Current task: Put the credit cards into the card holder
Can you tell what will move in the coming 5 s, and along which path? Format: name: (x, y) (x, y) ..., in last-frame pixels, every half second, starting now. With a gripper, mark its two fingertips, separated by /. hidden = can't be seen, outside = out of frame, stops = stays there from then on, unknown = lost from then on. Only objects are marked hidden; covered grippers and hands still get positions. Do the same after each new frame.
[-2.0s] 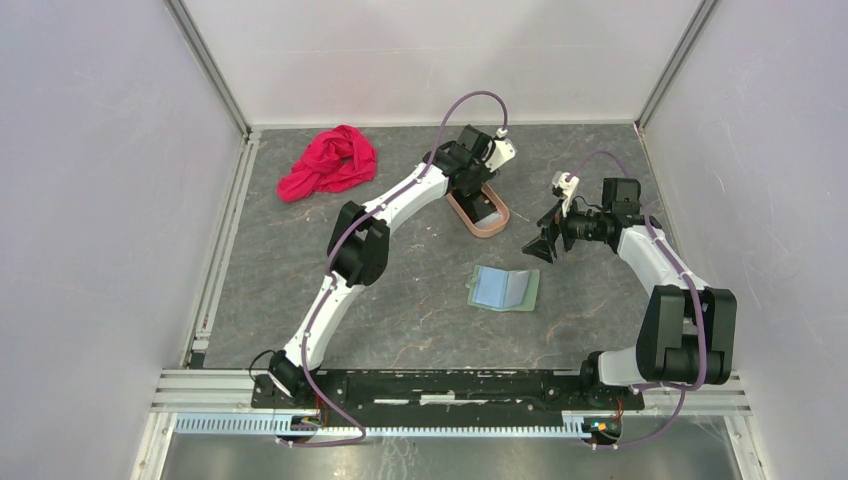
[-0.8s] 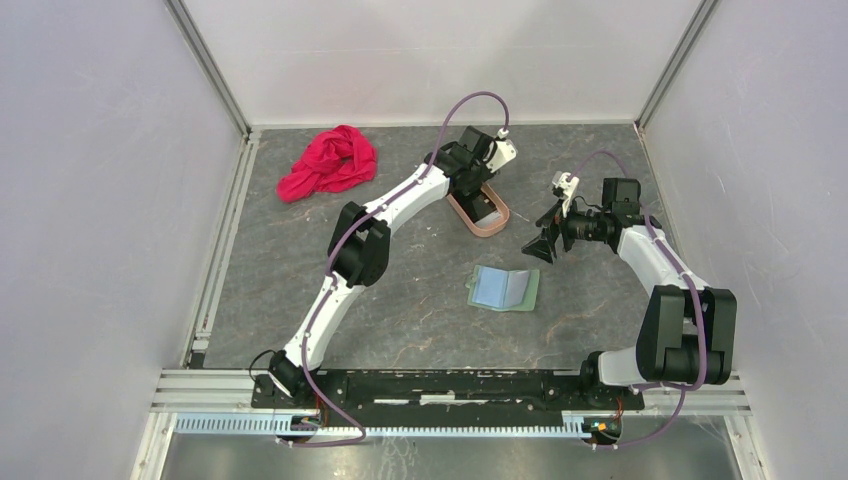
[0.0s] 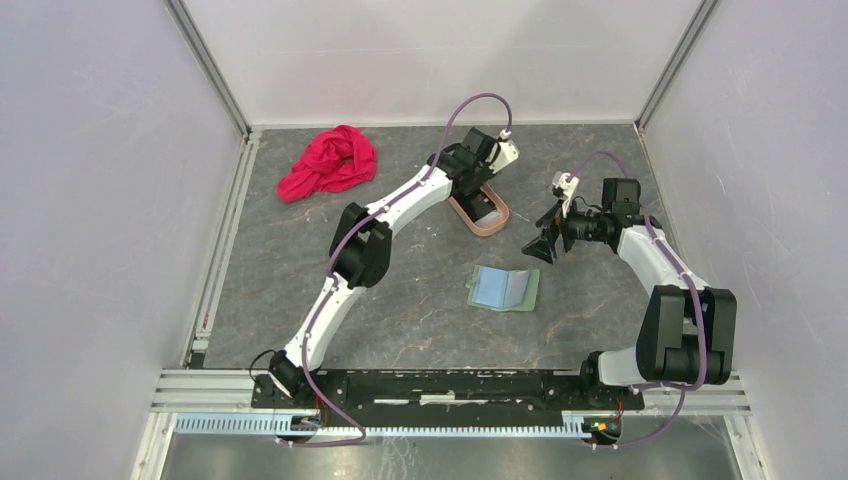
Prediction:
robot's left gripper: (463, 171)/(470, 182) (464, 171)/(471, 180) (458, 158)/(475, 184) (454, 156)/(471, 181) (454, 160)/(471, 186) (454, 162)/(470, 186) (457, 165)/(468, 183) (459, 168)/(467, 180) (461, 165)/(469, 176) (455, 157)/(471, 184) (449, 158)/(466, 184)

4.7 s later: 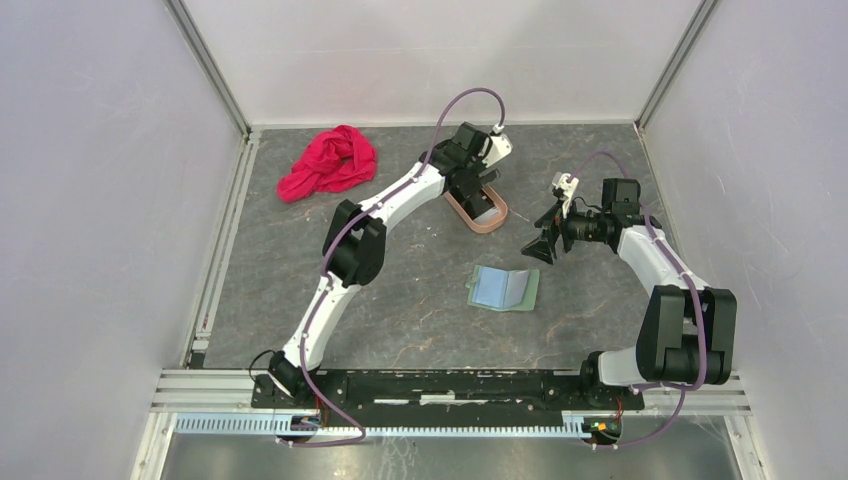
robot's left gripper: (451, 156)/(469, 182) (448, 158)/(465, 184) (449, 165)/(465, 189) (449, 168)/(463, 189) (450, 169)/(462, 188) (449, 167)/(462, 187) (450, 165)/(463, 184) (455, 168)/(463, 181) stops

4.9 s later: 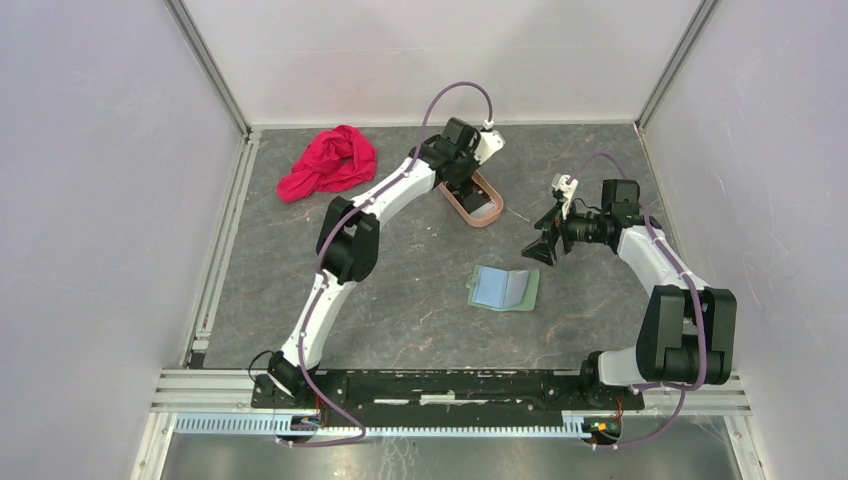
robot's left gripper: (459, 172)/(460, 173) (456, 171)/(457, 171) (460, 172)/(460, 172) (439, 161)/(458, 182) (442, 152)/(462, 176) (440, 165)/(457, 188) (440, 166)/(453, 184) (441, 165)/(453, 181) (443, 159)/(455, 174) stops

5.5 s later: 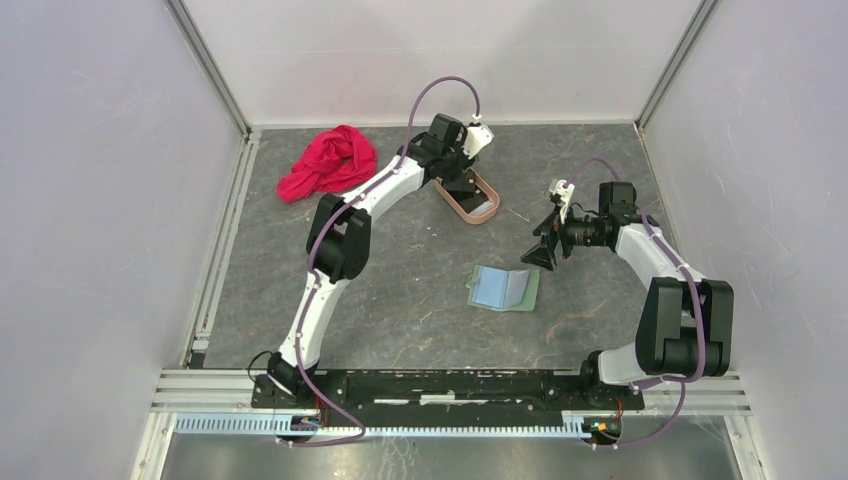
robot's right gripper: (522, 257)/(533, 233) (520, 250)/(531, 226) (483, 183)/(483, 183) (470, 188)/(470, 188) (462, 188)/(462, 188) (464, 183)/(464, 183) stops

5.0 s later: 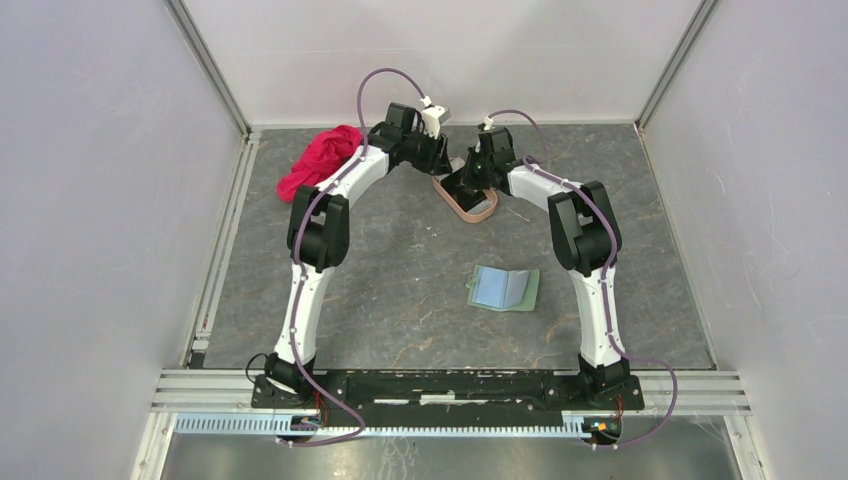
robot's left gripper: (443, 166)/(452, 171) (435, 170)/(450, 179) (427, 153)/(448, 170) (431, 147)/(451, 166) (441, 158)/(460, 178) stops
robot's right gripper: (458, 182)/(458, 182) (457, 180)/(457, 180) (459, 173)/(459, 173) (462, 170)/(465, 169) (486, 183)/(498, 174) (484, 196)/(495, 186) stops

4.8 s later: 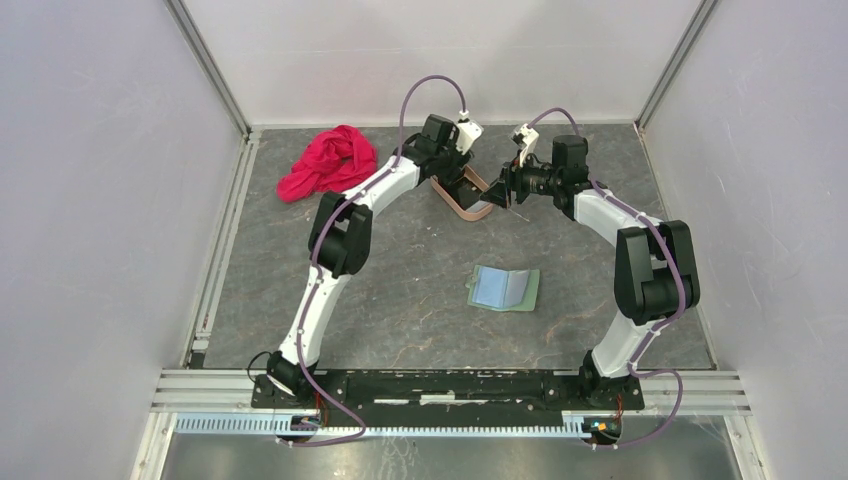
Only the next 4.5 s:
robot's left gripper: (442, 159)/(454, 172) (444, 161)/(453, 171) (440, 154)/(454, 168) (441, 152)/(453, 163) (442, 146)/(454, 158) (434, 142)/(457, 163) (428, 149)/(450, 162) (441, 150)/(464, 170) (434, 159)/(455, 176) (435, 161)/(452, 176)

